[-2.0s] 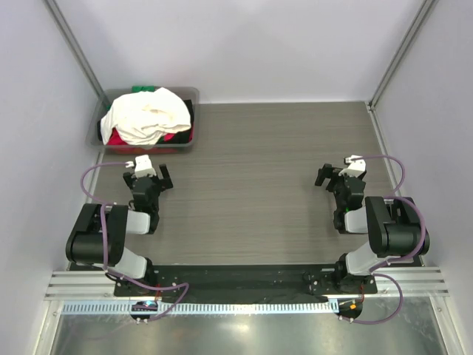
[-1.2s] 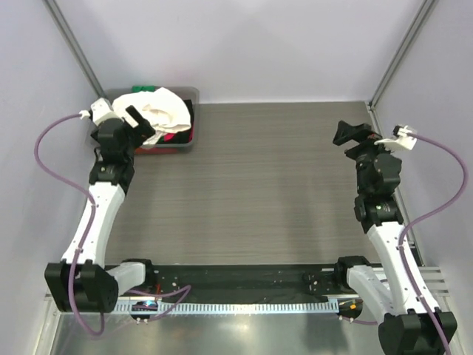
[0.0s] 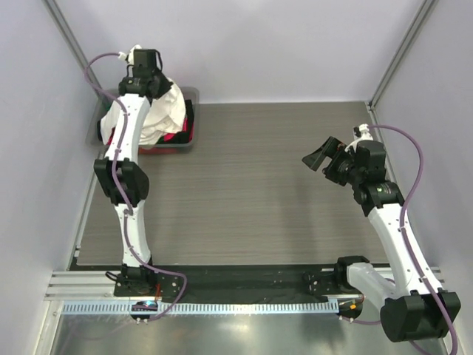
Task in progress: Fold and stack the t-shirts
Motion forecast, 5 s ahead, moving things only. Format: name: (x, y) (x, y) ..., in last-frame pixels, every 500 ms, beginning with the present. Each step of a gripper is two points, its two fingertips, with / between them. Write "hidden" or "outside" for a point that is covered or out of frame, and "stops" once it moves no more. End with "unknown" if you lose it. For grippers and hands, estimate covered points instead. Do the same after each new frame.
white t-shirt with red print: (148, 116) (172, 119) (207, 143) (217, 149) (217, 149) (217, 149) (217, 149) (217, 147) (235, 130) (257, 169) (250, 180)
robot's left gripper: (169, 87)/(170, 87) (270, 77)/(273, 77) (256, 168)/(284, 170) (176, 168)/(202, 161) (155, 163)/(180, 153) (162, 132)/(180, 123) (175, 134)/(182, 131) (173, 112)/(173, 112) (134, 75)/(134, 75) (162, 151)/(162, 150) (171, 202)/(188, 191)
robot's right gripper: (304, 159)/(323, 169) (338, 133)/(360, 148) (331, 160)/(353, 176) (278, 186)/(294, 196) (277, 188)/(278, 189) (283, 180)/(283, 180) (283, 181)/(283, 181) (291, 174)/(291, 174) (341, 111)/(341, 111) (349, 141)/(349, 141) (325, 164)/(325, 164)

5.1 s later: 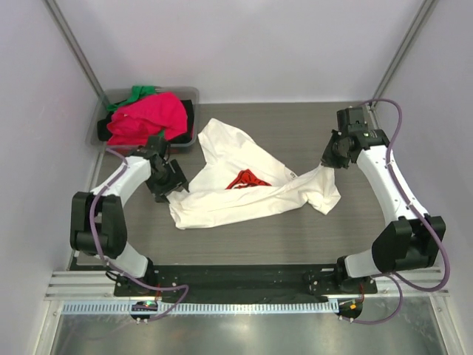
white t-shirt with red print: (249, 180) (249, 180) (248, 180) (241, 178) (243, 176) (243, 176) (243, 176) (243, 176) (245, 166) (277, 180) (270, 226)
robot's left gripper: (171, 201)/(188, 191) (180, 201)/(196, 197) (184, 208)/(193, 205) (179, 146)/(182, 145) (171, 185)/(187, 177) (180, 181)/(191, 175) (184, 182)/(192, 178) (190, 172)/(190, 172) (168, 126)/(168, 126) (98, 146)/(98, 146) (80, 147)/(80, 147)
robot's right gripper: (324, 164)/(324, 164) (321, 164)/(321, 164) (320, 169)/(320, 169) (321, 167)/(321, 167) (320, 165)/(320, 165) (320, 165)/(320, 165) (320, 166)/(320, 166) (320, 166)/(320, 166) (339, 139)/(339, 139) (444, 151)/(444, 151) outside

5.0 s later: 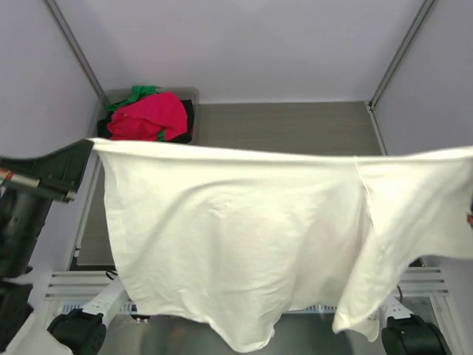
white t-shirt with red print: (270, 229) (249, 208) (246, 209) (246, 209) (246, 209) (247, 208) (251, 205) (254, 200) (253, 198) (254, 199) (262, 200)
robot's left gripper: (91, 134)/(91, 134) (145, 151)/(156, 142) (158, 184)/(179, 171) (181, 212)/(200, 201) (181, 215)/(200, 205) (183, 214)/(197, 207) (192, 205)/(192, 205) (175, 203)/(178, 201) (162, 196)/(181, 186) (173, 180)/(190, 172) (185, 179)/(203, 173)
robot's right gripper: outside (317, 85)/(335, 90) (299, 142)/(313, 147) (284, 159)/(291, 161) (287, 158)/(294, 160) (289, 159)/(294, 160) (293, 158)/(293, 158) (305, 120)/(309, 121) (307, 130)/(321, 134) (281, 163)/(292, 169) (308, 170)/(316, 180)

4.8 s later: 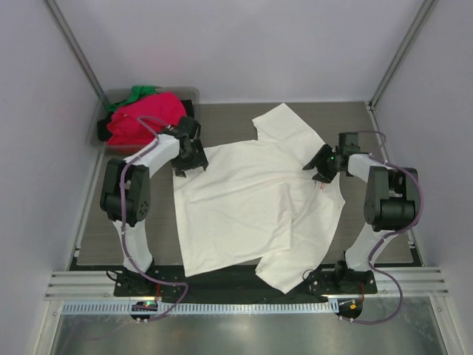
white t-shirt with red print: (260, 200) (265, 200) (268, 198) (262, 180) (262, 180) (262, 180) (262, 180) (262, 180) (259, 181) (256, 185) (256, 176)
robot's left gripper: (187, 176)/(204, 169) (182, 204)/(201, 198) (197, 199)/(215, 195) (179, 175)/(197, 171) (161, 206)/(180, 197) (168, 229)/(180, 220) (175, 221)/(176, 220) (174, 220)/(174, 220) (163, 218)/(163, 217) (160, 231)/(160, 230) (164, 208)/(164, 208)
robot's right gripper: (304, 170)/(313, 178) (301, 176)/(313, 184) (303, 180)/(315, 188) (293, 152)/(305, 158) (309, 175)/(327, 183) (307, 224)/(323, 234) (294, 247)/(308, 254) (301, 252)/(301, 252) (320, 222)/(320, 222) (327, 221)/(327, 221) (317, 178)/(317, 178)

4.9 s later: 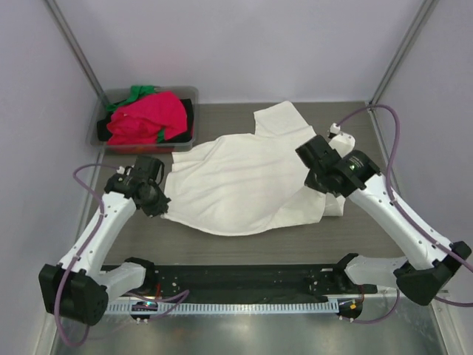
white t-shirt with red print: (256, 177) (256, 173) (256, 171) (256, 171) (256, 171) (257, 157) (253, 178) (252, 190) stops
robot's left gripper: (164, 211)/(165, 211) (164, 195)/(164, 195) (159, 199)/(179, 184) (159, 226)/(176, 208) (168, 217)/(177, 206) (171, 175)/(172, 175) (170, 230)/(170, 230) (164, 240)/(176, 219) (140, 206)/(161, 186) (134, 208)/(157, 192) (132, 207)/(155, 191)
robot's right gripper: (316, 182)/(316, 182) (317, 161)/(317, 161) (310, 143)/(334, 150) (328, 197)/(343, 213) (328, 204)/(331, 208) (342, 167)/(343, 168) (337, 220)/(338, 221) (333, 214)/(347, 238) (306, 135)/(328, 148) (277, 115)/(296, 119) (261, 112)/(281, 115)

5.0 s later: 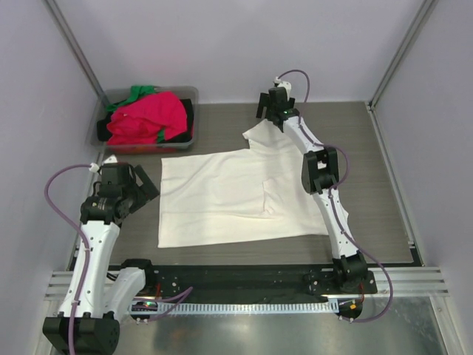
white t-shirt with red print: (252, 191) (252, 191) (252, 191) (252, 190) (253, 190) (252, 192) (251, 195) (249, 201) (248, 206) stops
robot's left gripper: (132, 207)/(155, 191) (131, 207)/(154, 191) (130, 207)/(154, 191) (138, 194)/(160, 179) (157, 168)/(169, 159) (160, 164)/(173, 156) (162, 165)/(170, 159) (164, 165)/(164, 165) (150, 176)/(163, 166) (152, 175)/(164, 165) (158, 171)/(171, 160)
robot's right gripper: (261, 112)/(281, 115) (270, 115)/(276, 115) (271, 120)/(271, 120) (279, 119)/(280, 119) (277, 105)/(277, 105) (280, 125)/(281, 125) (283, 134)/(283, 134) (294, 148)/(294, 148) (313, 163)/(313, 163) (319, 176)/(319, 176) (318, 188)/(319, 188)

